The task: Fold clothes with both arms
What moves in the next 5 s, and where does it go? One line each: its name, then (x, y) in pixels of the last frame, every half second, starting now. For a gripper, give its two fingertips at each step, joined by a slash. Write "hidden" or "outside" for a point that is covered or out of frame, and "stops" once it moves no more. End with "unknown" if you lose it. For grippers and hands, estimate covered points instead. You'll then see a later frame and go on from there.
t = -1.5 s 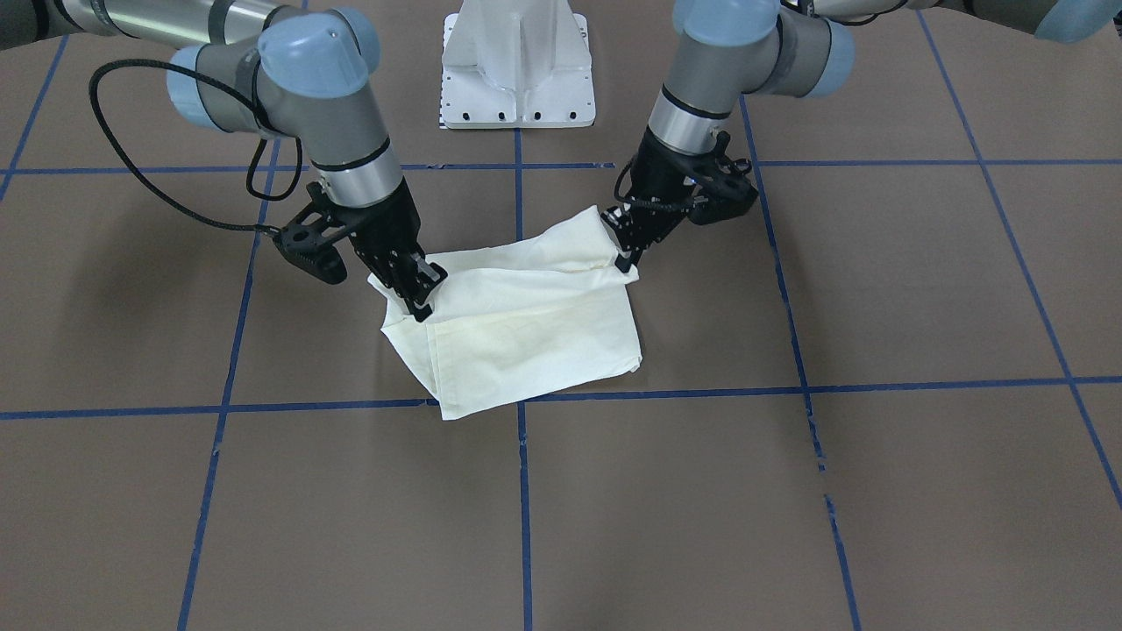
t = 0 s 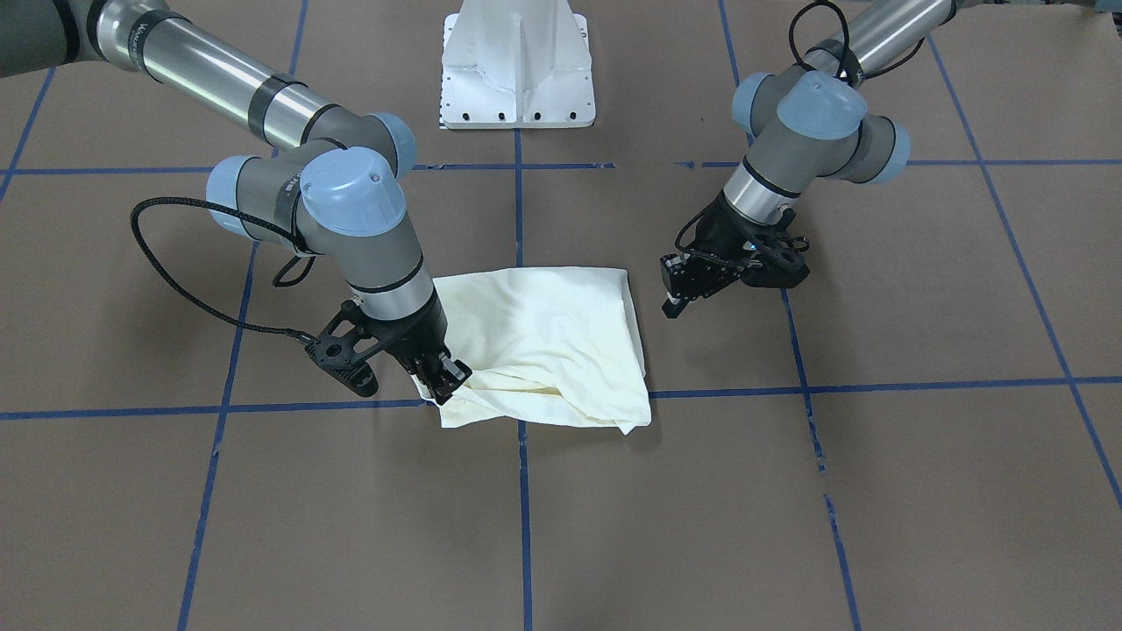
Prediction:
white T-shirt: (533, 345) (533, 345) (533, 345) (528, 342) (521, 337) (515, 341) stops
robot's left gripper: (668, 316)/(667, 316) (645, 320)/(645, 320) (617, 315)/(617, 315) (597, 272)/(597, 272) (589, 238)/(589, 238) (603, 210)/(603, 210) (609, 224)/(609, 224) (583, 262)/(583, 261) (597, 273)/(597, 273) (617, 270)/(617, 270) (717, 292)/(717, 292)
robot's right gripper: (443, 400)/(442, 400) (443, 401)/(443, 401) (445, 401)/(444, 400) (445, 400)/(444, 400) (443, 401)/(443, 401) (444, 406)/(436, 401) (439, 431)/(392, 407) (416, 425)/(359, 398) (409, 419)/(352, 394) (401, 416)/(345, 391) (317, 379)/(257, 365)

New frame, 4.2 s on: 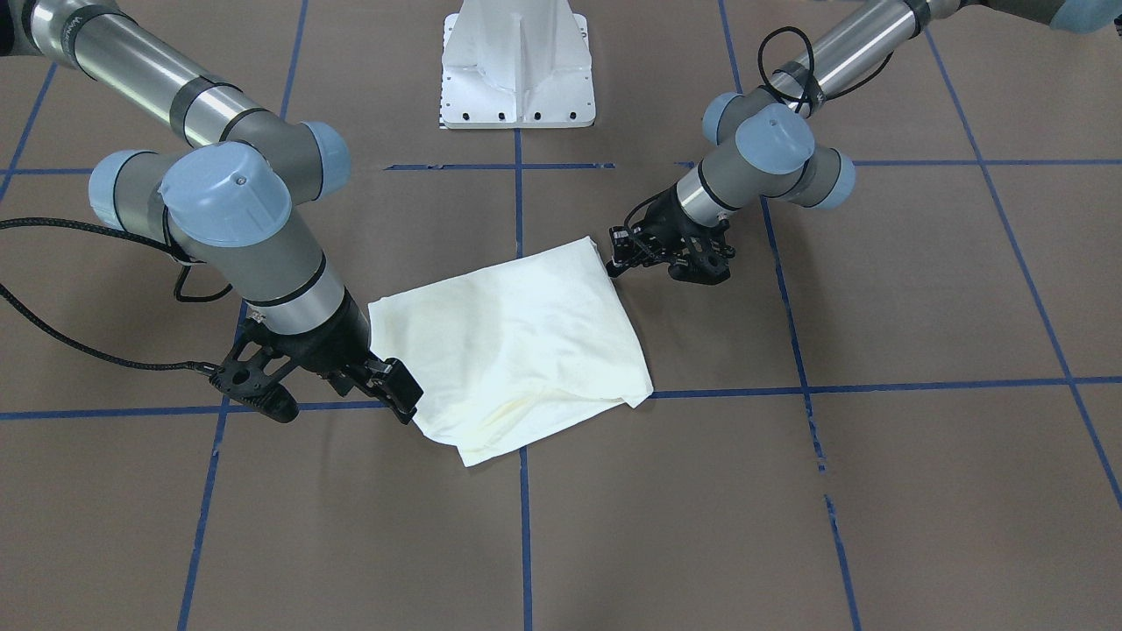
robot's left gripper: (608, 273)/(608, 273) (644, 270)/(644, 270) (828, 317)/(828, 317) outside outside outside outside outside outside outside outside
robot's right gripper: (407, 418)/(350, 393) (377, 401)/(321, 379) (226, 369)/(162, 362) (3, 332)/outside outside outside outside outside outside outside outside

